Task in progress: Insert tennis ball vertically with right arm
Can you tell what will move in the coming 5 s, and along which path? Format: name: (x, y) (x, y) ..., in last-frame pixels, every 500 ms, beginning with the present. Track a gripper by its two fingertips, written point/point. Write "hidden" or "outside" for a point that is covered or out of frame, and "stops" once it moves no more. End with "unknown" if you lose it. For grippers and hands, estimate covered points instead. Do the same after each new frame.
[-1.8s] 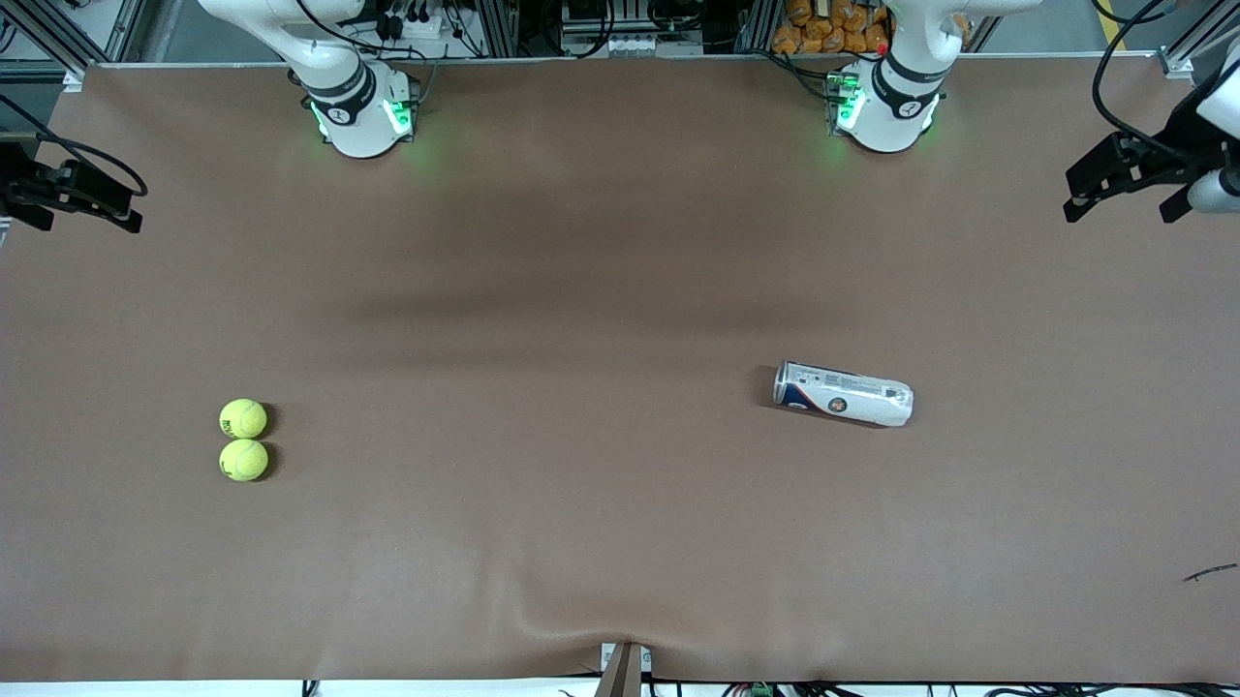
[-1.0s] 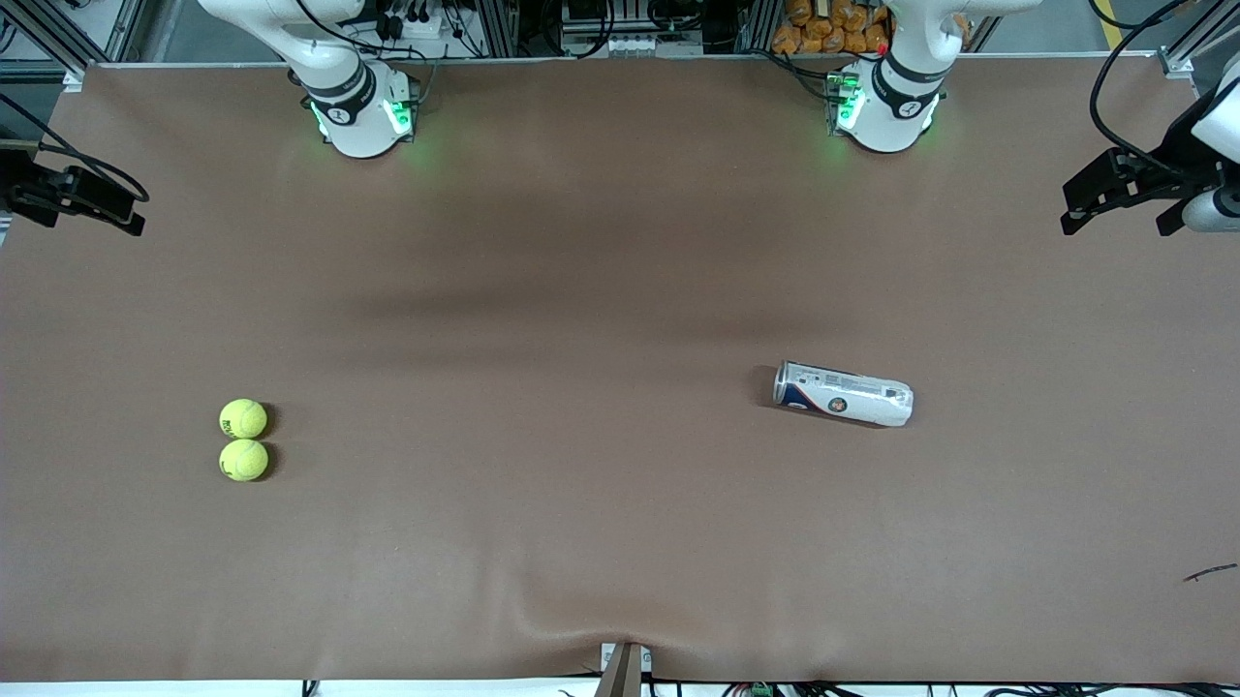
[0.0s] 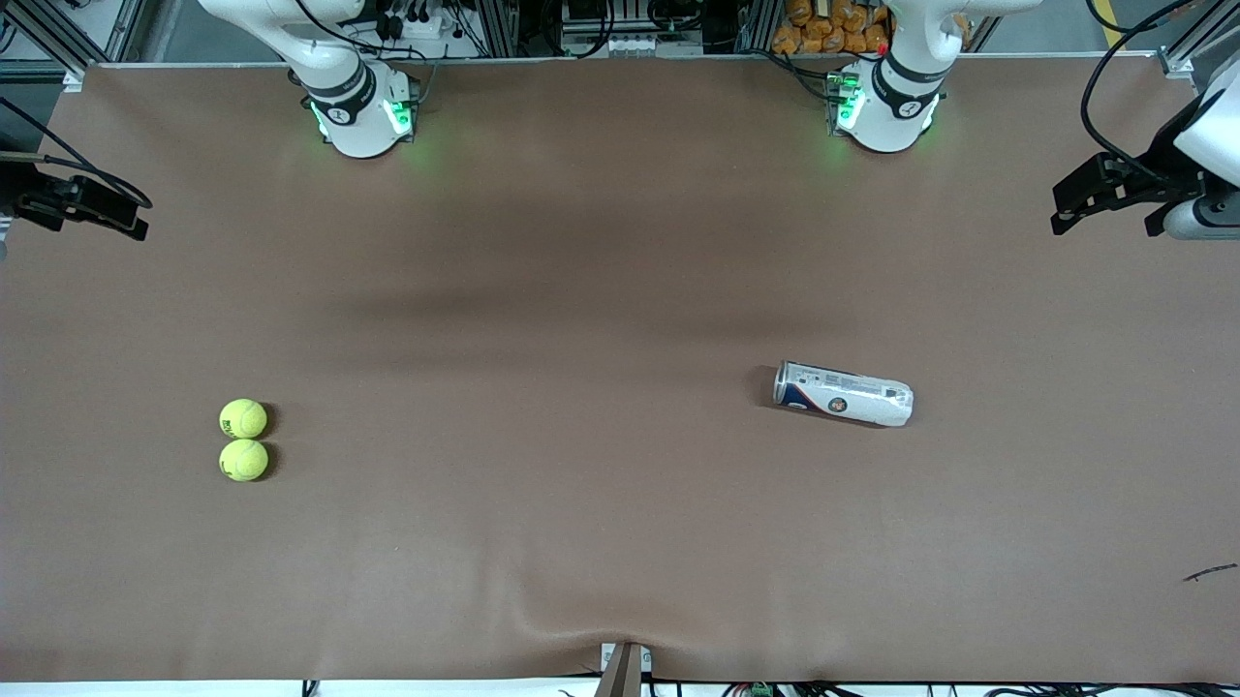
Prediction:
yellow tennis ball: (242, 418) (242, 418) (242, 418) (242, 418) (242, 418) (242, 418) (242, 418) (242, 418) (229, 417) (211, 411) (208, 403)
robot's left gripper: (1057, 229)/(1144, 229) (1000, 250)/(1082, 256) (908, 290)/(980, 310) (891, 334)/(937, 381) (878, 351)/(900, 407) (865, 354)/(873, 407) (857, 361)/(858, 412) (858, 367)/(855, 417) (857, 373)/(853, 422) (858, 374)/(852, 422) (856, 384)/(852, 417)
robot's right gripper: (65, 224)/(142, 232) (64, 225)/(141, 234) (71, 242)/(147, 250) (101, 358)/(170, 352) (150, 424)/(210, 408) (191, 420)/(242, 408) (208, 420)/(257, 410) (223, 418)/(261, 410) (214, 419)/(247, 413) (190, 410)/(222, 401) (196, 402)/(227, 393)

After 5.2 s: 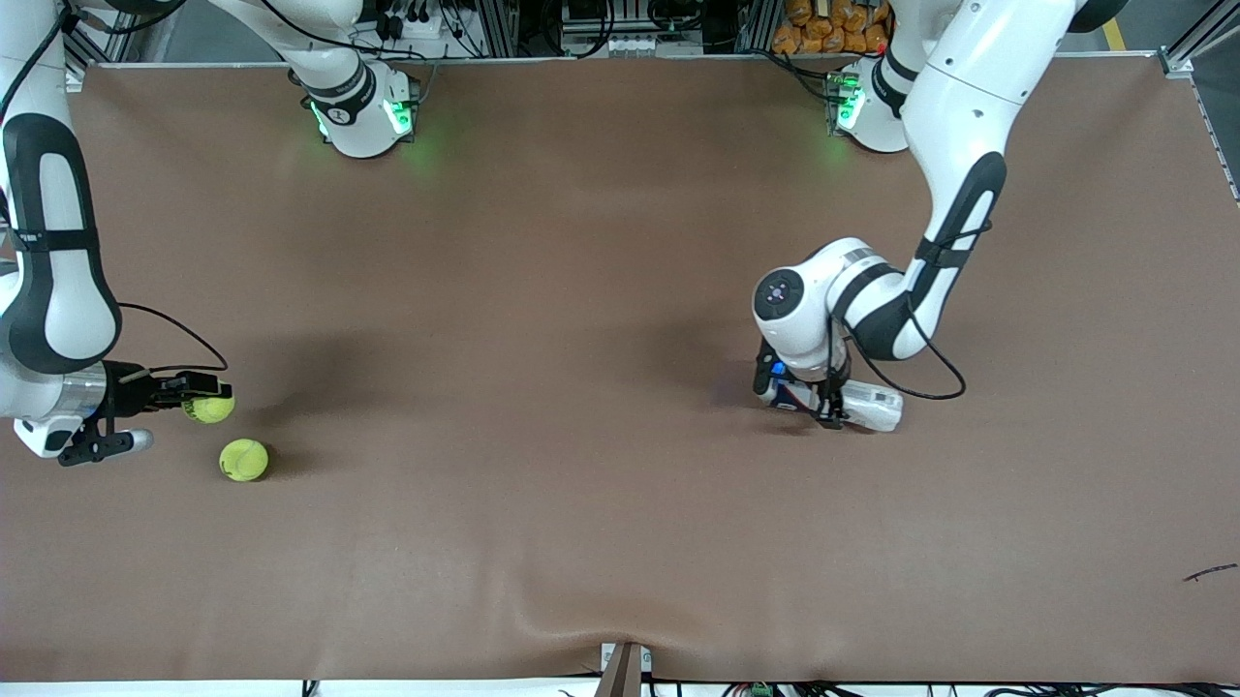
yellow tennis ball: (209, 401) (219, 395) (241, 387) (279, 381) (385, 361) (460, 354) (518, 352) (555, 349) hidden (564, 383) (564, 383)
white tennis ball can: (833, 399) (729, 397) (609, 374) (541, 370) (551, 374) (559, 379) stops
robot's left gripper: (845, 389)/(842, 417) (738, 391)/(739, 420) (616, 371)/(628, 399) (538, 372)/(554, 402) (539, 374)/(555, 404) (544, 376)/(560, 406) (550, 378)/(569, 414) stops
robot's right gripper: (197, 399)/(227, 391) (207, 390)/(239, 385) (226, 381)/(261, 381) (267, 371)/(303, 380) (372, 343)/(407, 360) (456, 336)/(487, 362) (508, 336)/(532, 368) (549, 330)/(573, 362) (552, 332)/(578, 368) (507, 343)/(538, 392) (321, 372)/(367, 404)

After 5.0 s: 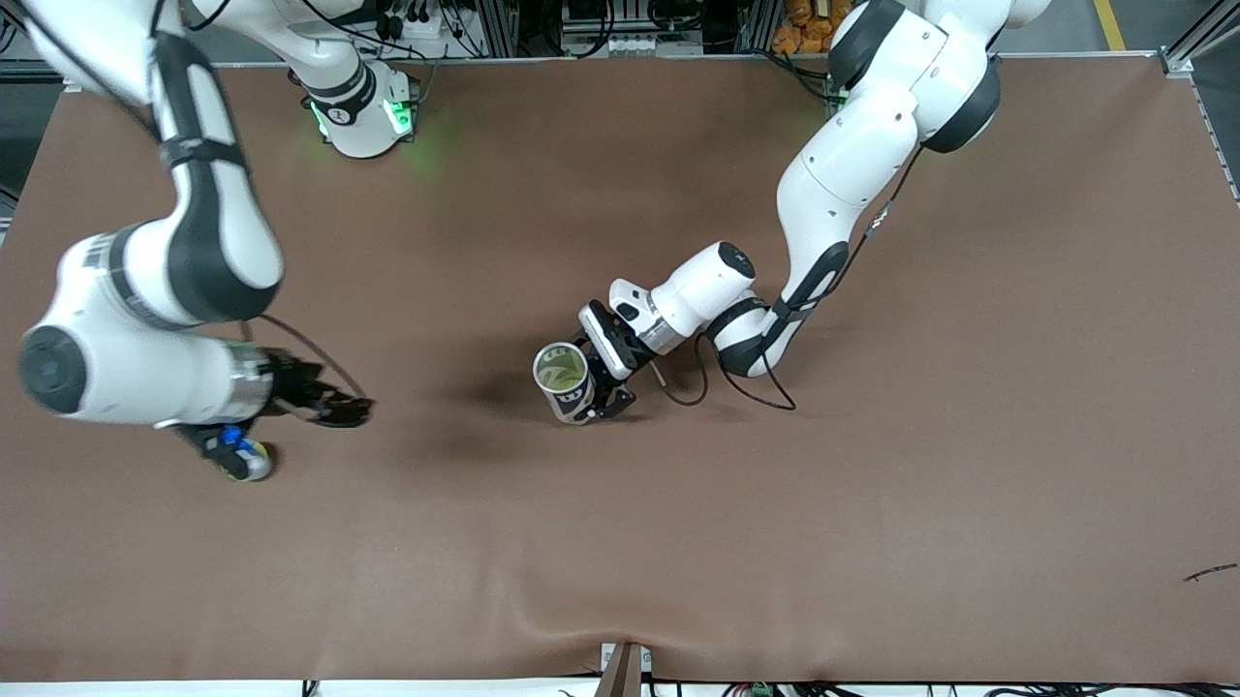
yellow tennis ball: (242, 459) (242, 459) (242, 459) (243, 459) (243, 452) (246, 426) (374, 392) (502, 358) (552, 369) stops
robot's right gripper: (317, 373)/(364, 405) (218, 437)/(272, 445) (205, 467)/(258, 468) (226, 457)/(275, 460) (230, 451)/(264, 451) (237, 424)/(275, 427) (381, 371)/(419, 383) (497, 347)/(533, 366) (541, 359)/(576, 377) (534, 358)/(580, 382) (500, 368)/(550, 395)

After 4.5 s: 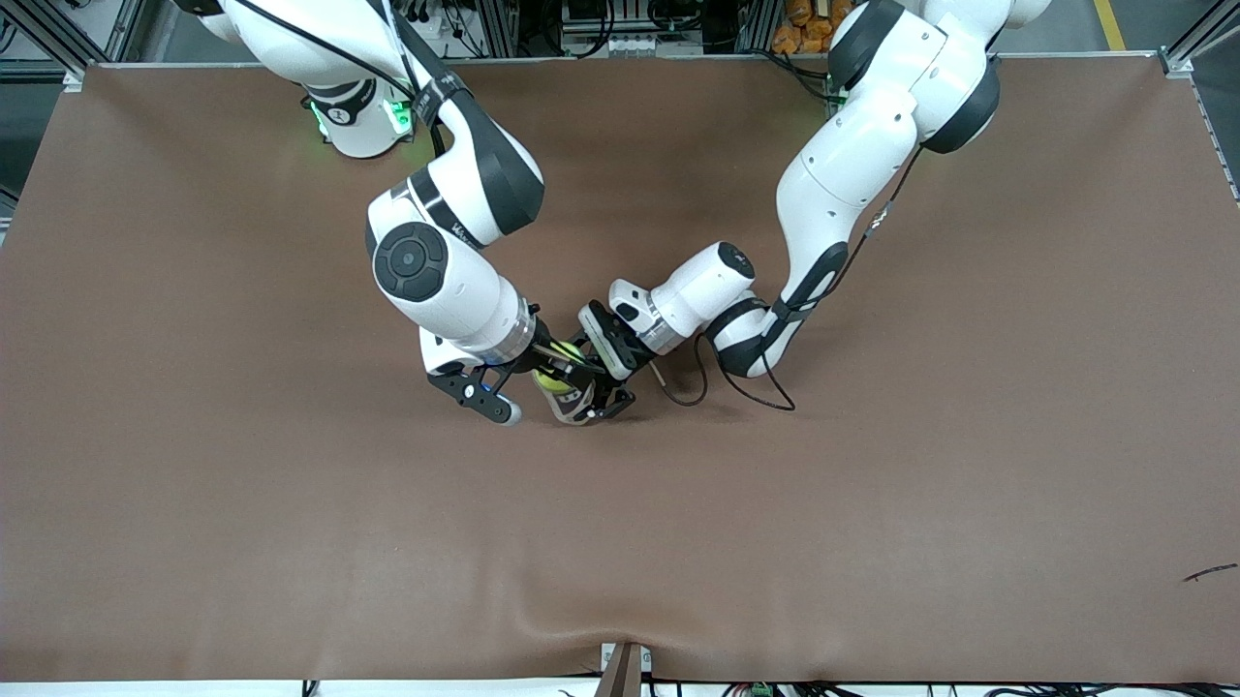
robot's left gripper: (553, 381)/(574, 419) (553, 381)/(574, 419) (554, 377)/(578, 421) (557, 378)/(581, 422) (577, 378)/(602, 421) (622, 403)/(653, 443) (676, 441)/(715, 479) (736, 473)/(786, 505) (818, 475)/(875, 504) (871, 455)/(935, 483) (941, 384)/(1021, 409)
robot's right gripper: (534, 358)/(580, 382) (497, 368)/(547, 395) (340, 375)/(398, 392) (179, 313)/(246, 317) (100, 263)/(172, 262) (97, 227)/(172, 228) (77, 220)/(153, 225) (66, 214)/(143, 219) (49, 212)/(126, 219) stops

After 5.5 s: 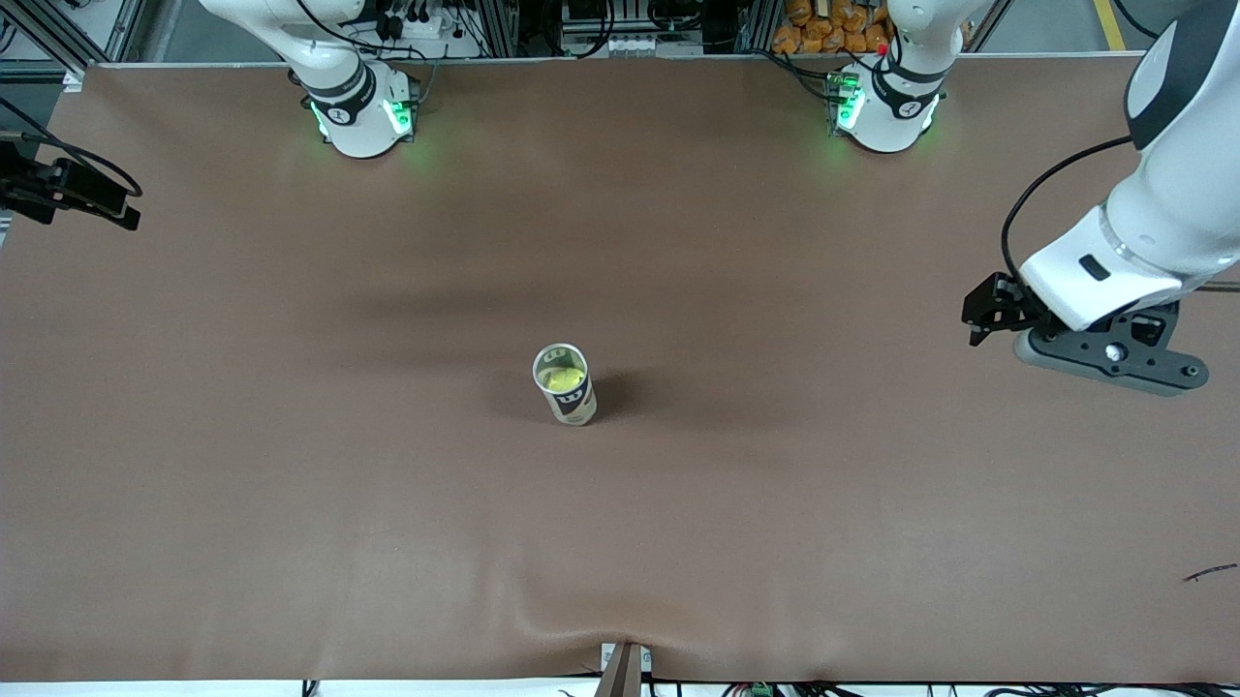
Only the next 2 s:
robot's left gripper: (977, 340)/(1065, 361) (982, 312)/(1075, 331) (1017, 273)/(1111, 282) (1035, 224)/(1120, 227) (1041, 184)/(1123, 183)

